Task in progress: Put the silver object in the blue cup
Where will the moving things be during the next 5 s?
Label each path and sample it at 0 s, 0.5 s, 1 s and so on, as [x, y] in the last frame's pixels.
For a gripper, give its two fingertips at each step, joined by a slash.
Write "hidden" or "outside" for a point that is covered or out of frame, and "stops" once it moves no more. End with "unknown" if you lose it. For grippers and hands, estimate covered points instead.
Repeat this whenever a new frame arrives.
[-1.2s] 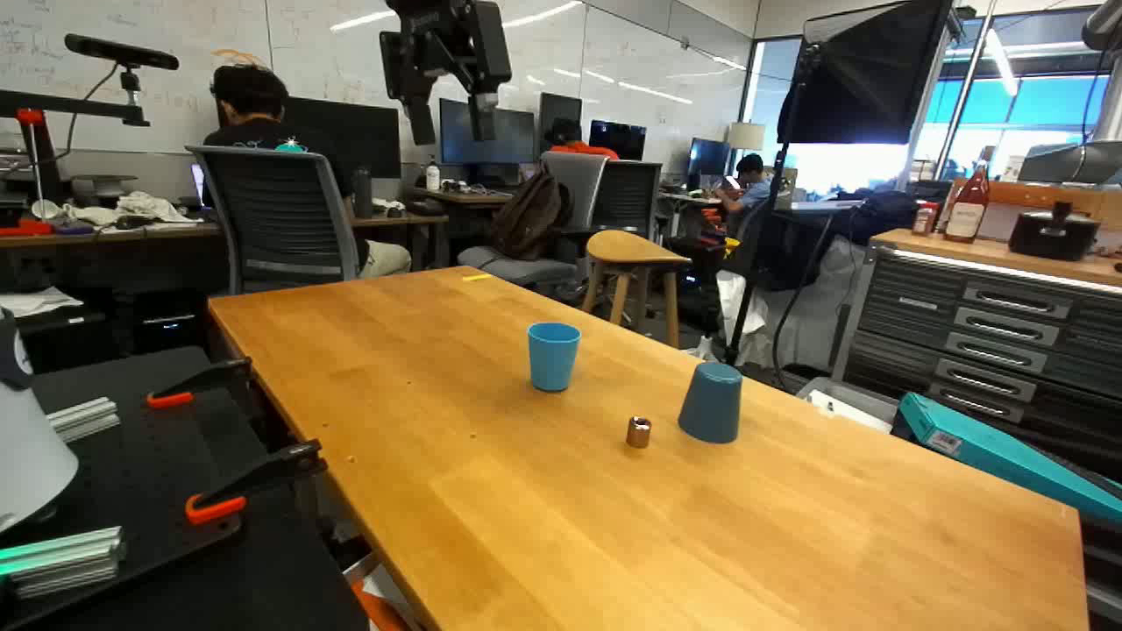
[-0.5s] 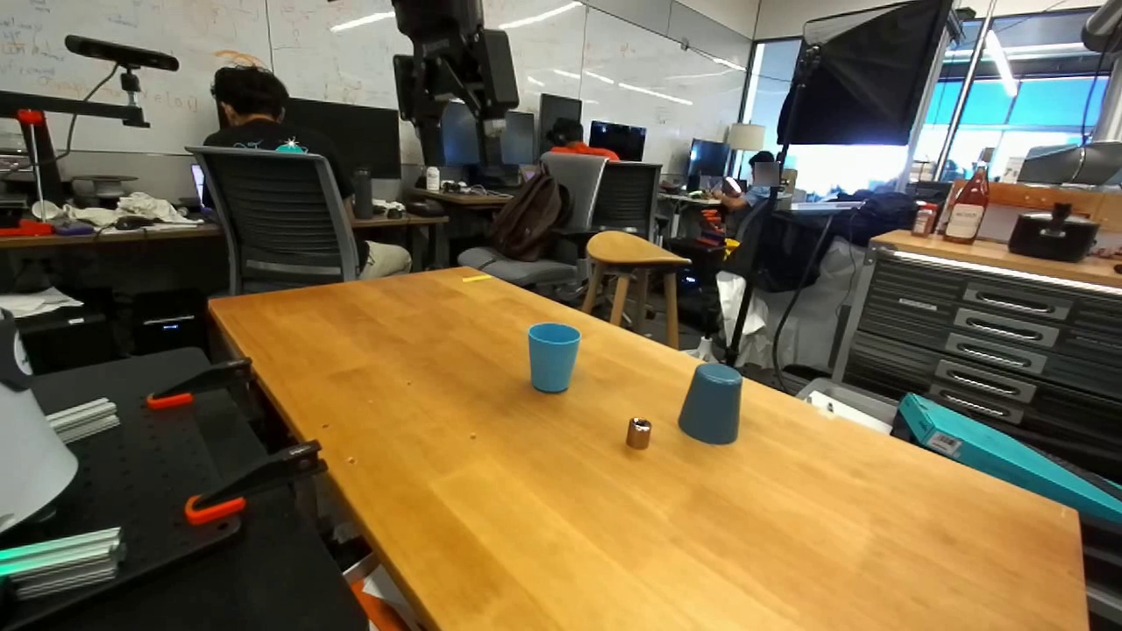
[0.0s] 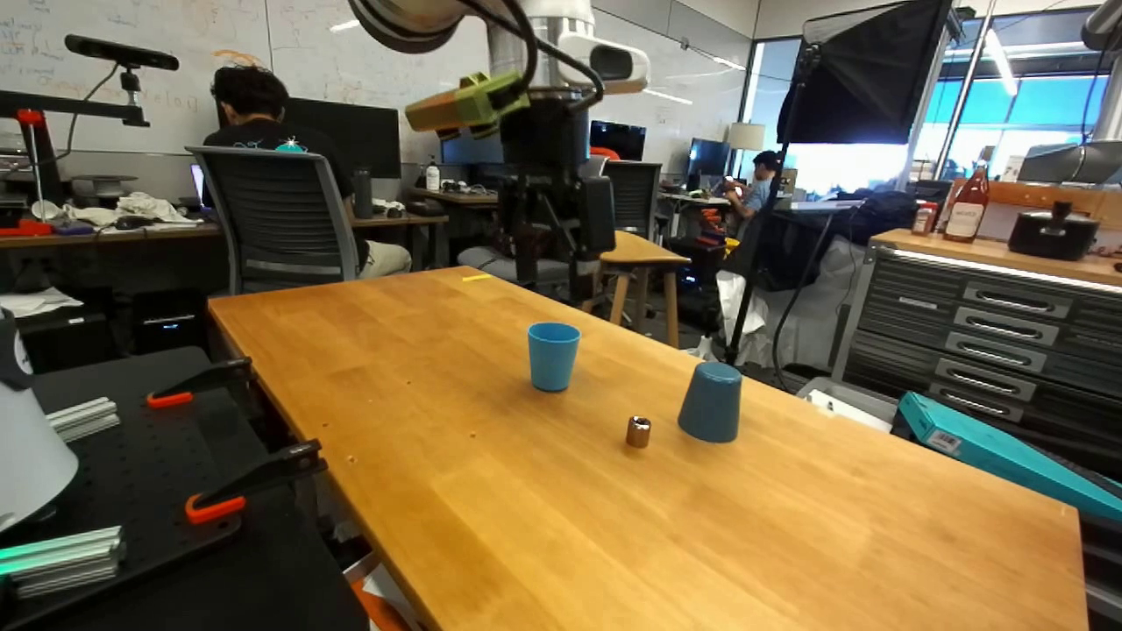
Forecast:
small silver metal cylinder: [638, 431] [638, 431] [638, 431] [638, 431] [638, 431] [638, 431] [638, 431] [637, 429] [637, 410] [623, 336] [575, 294]
gripper: [582, 303]/[530, 286] [657, 392]/[607, 367] [688, 430]/[645, 401] [677, 438]/[641, 406] [676, 440]/[640, 407] [672, 440]/[636, 407] [659, 441]/[627, 410] [643, 446]/[631, 432] [645, 429]/[635, 417] [628, 349]/[617, 339] [581, 307]/[571, 297]

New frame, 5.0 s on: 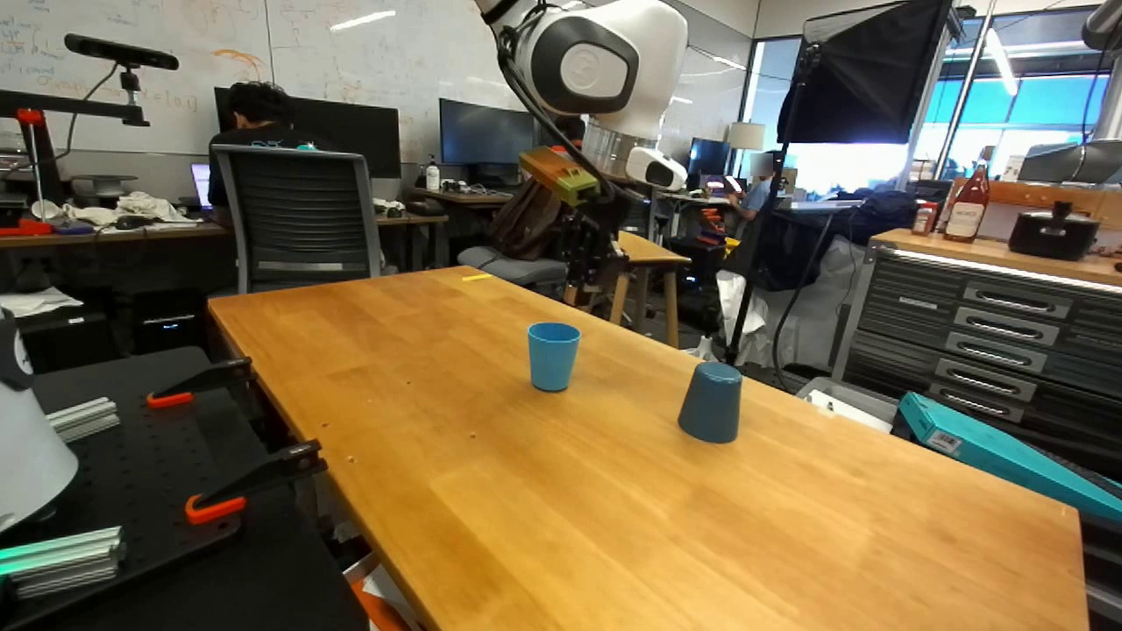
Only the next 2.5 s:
small silver metal cylinder: [575, 294] [564, 312] [554, 329] hidden hidden hidden
gripper: [581, 307]/[571, 297] [553, 323]/[544, 313] [555, 334]/[547, 323] [552, 348]/[541, 333] [558, 353]/[537, 324] [575, 335]/[548, 302]

